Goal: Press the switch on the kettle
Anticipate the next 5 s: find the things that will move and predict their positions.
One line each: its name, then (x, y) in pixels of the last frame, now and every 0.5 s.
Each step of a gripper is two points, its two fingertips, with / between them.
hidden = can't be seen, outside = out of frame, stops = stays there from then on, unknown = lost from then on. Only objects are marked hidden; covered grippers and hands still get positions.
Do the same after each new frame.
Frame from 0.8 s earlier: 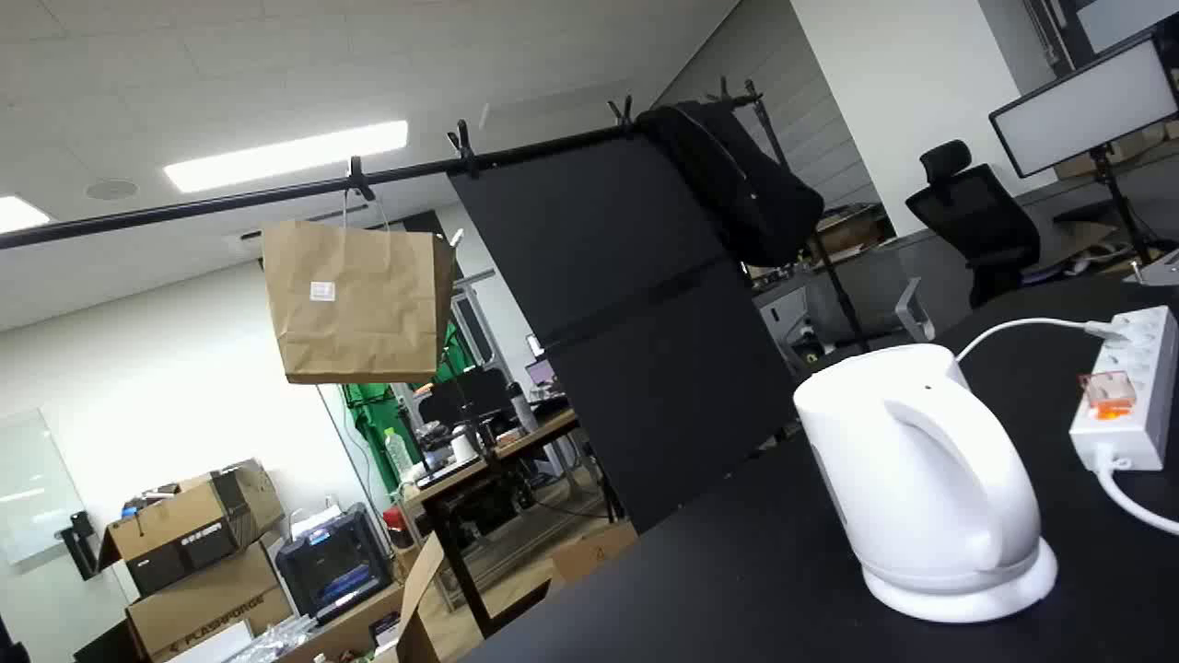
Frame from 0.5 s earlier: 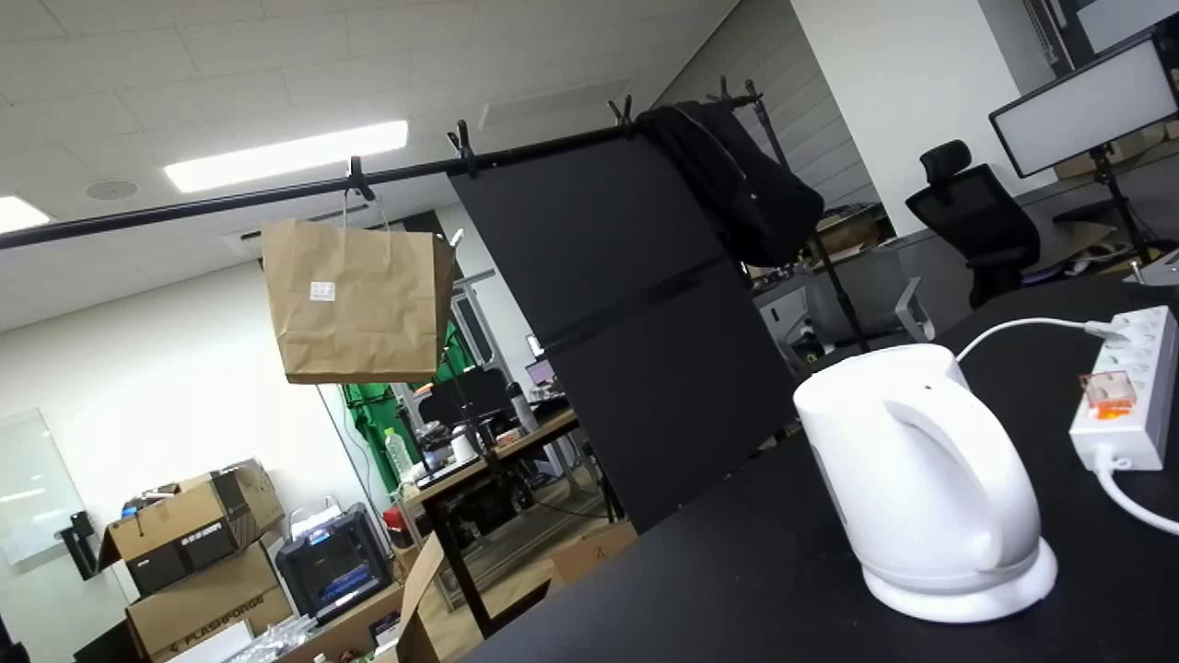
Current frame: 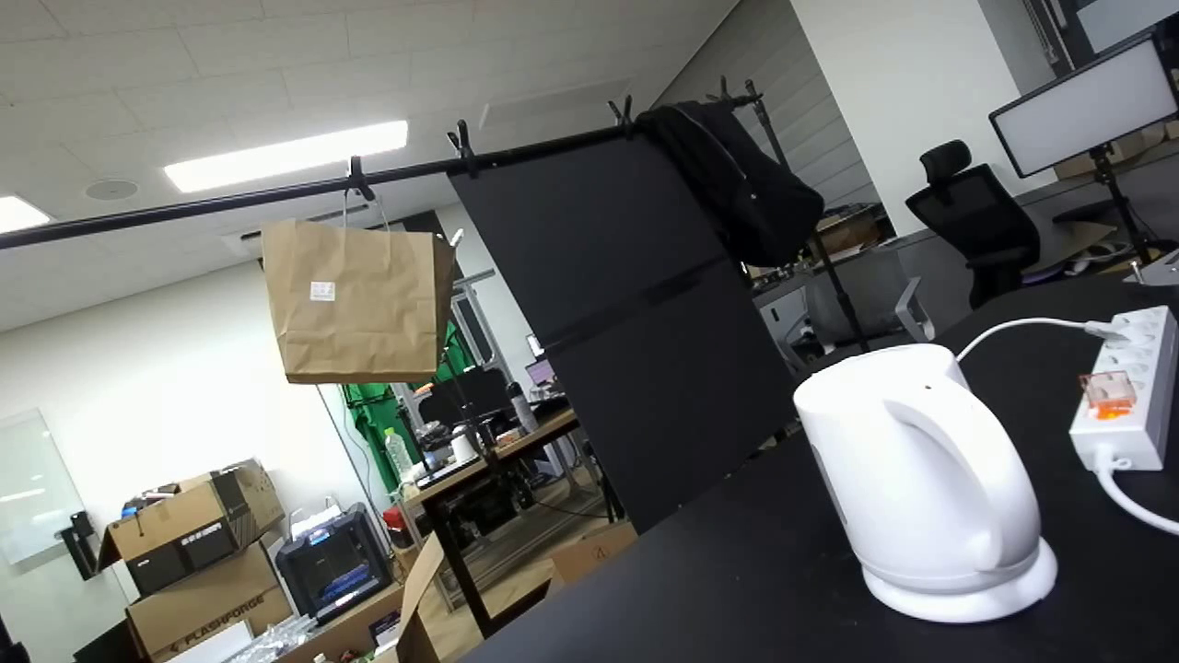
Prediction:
gripper: outside outside outside (1033, 85)/(1012, 95) (981, 157)/(960, 173) (981, 158)/(962, 174) (959, 239)/(956, 270) (940, 366)/(962, 429) (910, 422)/(934, 498) (911, 413)/(937, 488) (940, 401)/(975, 474)

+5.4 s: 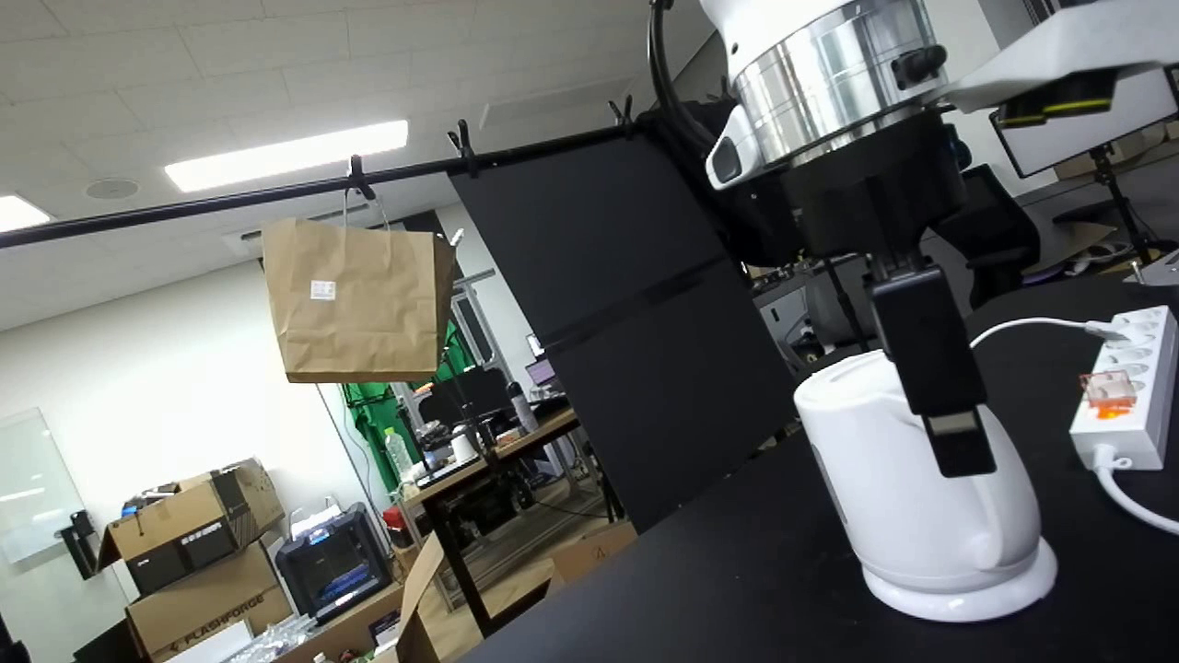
gripper: (933, 394)/(967, 465) (933, 383)/(970, 451) (936, 385)/(974, 454) (943, 386)/(984, 456) (944, 388)/(986, 459) (947, 393)/(993, 466) (954, 398)/(1003, 473) (974, 410)/(1034, 494) (1022, 450)/(1108, 555) (1002, 448)/(1079, 552) (894, 370)/(931, 436)

